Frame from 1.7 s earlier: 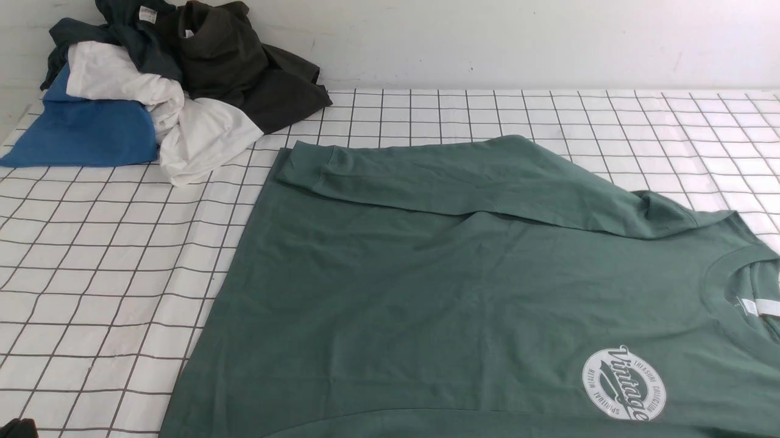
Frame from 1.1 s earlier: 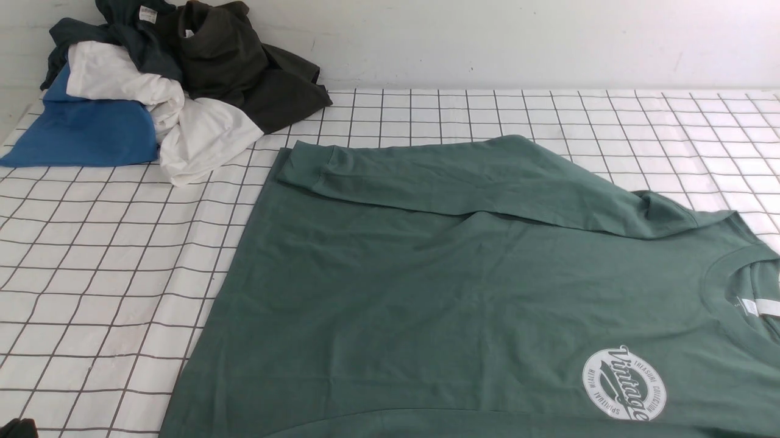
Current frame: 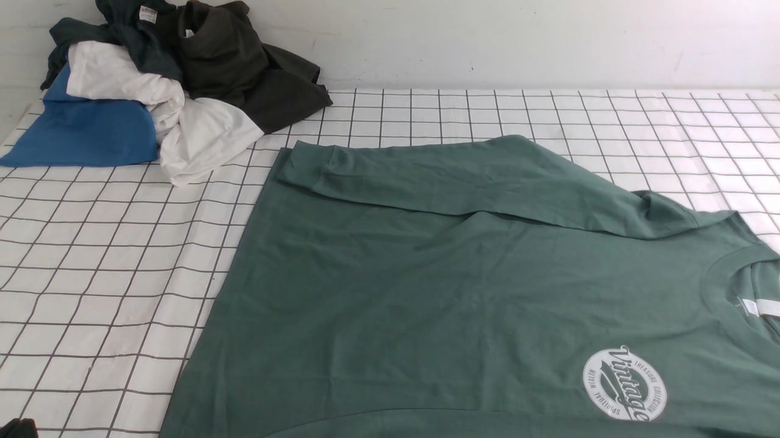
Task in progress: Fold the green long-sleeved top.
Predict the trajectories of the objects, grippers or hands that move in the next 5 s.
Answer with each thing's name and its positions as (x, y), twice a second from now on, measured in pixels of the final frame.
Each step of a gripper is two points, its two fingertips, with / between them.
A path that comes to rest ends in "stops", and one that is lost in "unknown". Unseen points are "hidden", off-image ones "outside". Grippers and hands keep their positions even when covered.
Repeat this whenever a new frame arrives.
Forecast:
robot's left gripper: (28, 435)/(29, 435) (90, 431)/(90, 431) (73, 396)/(73, 396) (74, 422)/(74, 422) outside outside outside (233, 250)/(236, 251) (237, 215)/(240, 217) (243, 177)/(278, 184) (274, 165)/(306, 167)
robot's right gripper: outside outside outside outside (711, 348)/(711, 348) (752, 435)/(752, 435) (746, 422)/(746, 422) (731, 402)/(731, 402) (732, 400)/(732, 399) (699, 309)/(699, 309) (655, 273)/(655, 273)

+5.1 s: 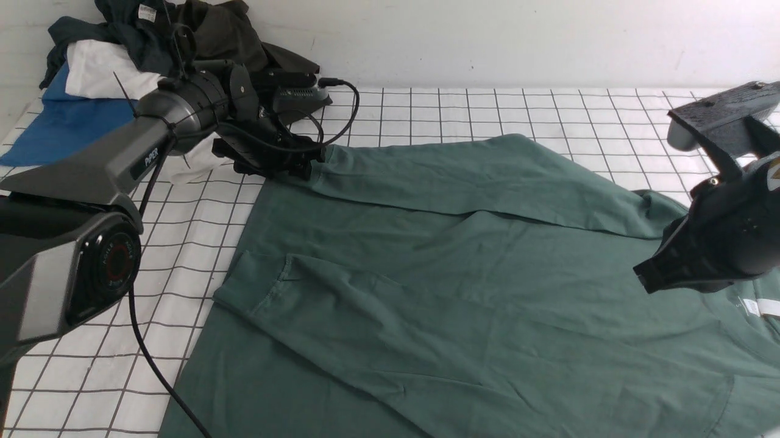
robot's left gripper: (279, 170)/(310, 172) (294, 164)/(305, 164) (304, 126)/(305, 126) (247, 155)/(248, 156) (202, 247)/(225, 253) (216, 353)/(239, 393) outside outside (155, 424)/(156, 425) (160, 423)/(160, 424) (175, 416)/(175, 417)
robot's right gripper: (656, 275)/(656, 275) (656, 276)/(656, 276) (661, 273)/(662, 273) (742, 242)/(742, 242) (748, 262)/(748, 262) (677, 380)/(677, 380) outside outside (712, 423)/(714, 418) outside/(746, 403) outside/(706, 414)

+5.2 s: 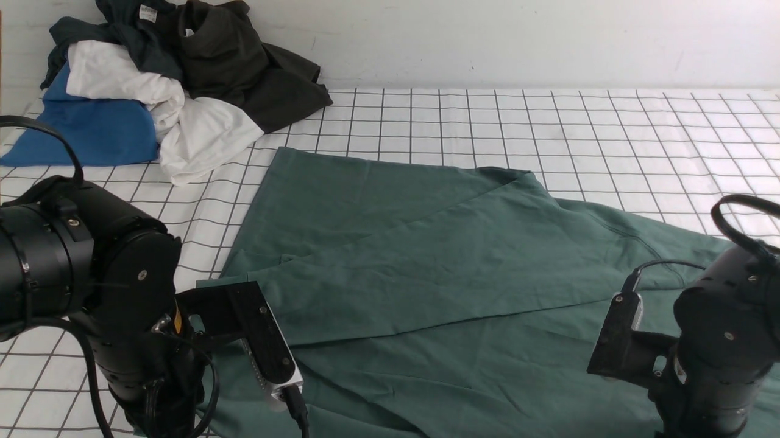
green long-sleeved top: (474, 314) (473, 301) (473, 256) (474, 223) (478, 218) (489, 224) (494, 226) (494, 226) (502, 226) (523, 222) (454, 213)
robot's left gripper: (174, 416)/(175, 418) (160, 370)/(161, 372) (183, 166)/(184, 168) (244, 120)/(245, 121) (267, 119)/(271, 123) (228, 82)/(265, 103) (291, 164)/(292, 165) (291, 186)/(291, 186) (291, 186)/(291, 186) (278, 144)/(278, 144) (216, 55)/(216, 55)
robot's right gripper: outside/(696, 424) (695, 400)/(695, 398) (675, 198)/(675, 197) (646, 171)/(647, 170) (634, 164)/(637, 162) (705, 149)/(748, 142) (696, 254)/(739, 253) (751, 272)/outside (732, 274)/(760, 277) outside (450, 58)/(456, 57)

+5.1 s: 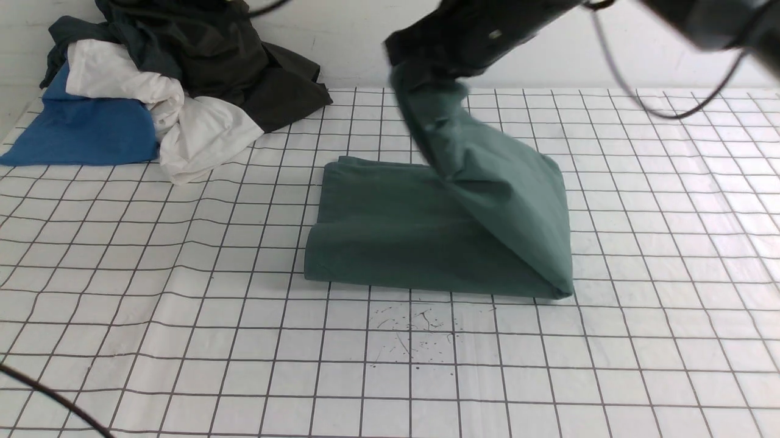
green long-sleeved top: (445, 212) (432, 222) (425, 228) stops
robot's left gripper: (194, 29)/(194, 29) (111, 20)/(111, 20) (150, 91)/(150, 91) (153, 149)/(153, 149) (14, 272)/(14, 272) outside outside stops
robot's right gripper: (409, 76)/(414, 75) (295, 125)/(329, 125) (402, 147)/(411, 144) (394, 216)/(394, 216) outside (725, 74)/(725, 74) outside outside outside outside outside

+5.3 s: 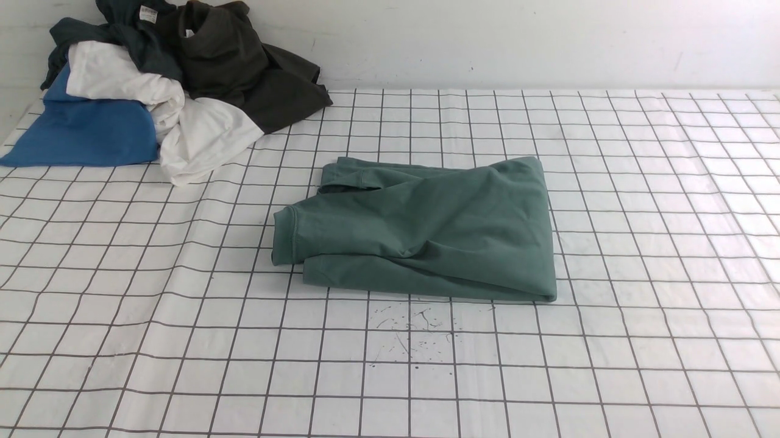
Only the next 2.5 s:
robot's left gripper: outside outside (12, 393)/(12, 393) (24, 437)/(24, 437) stops

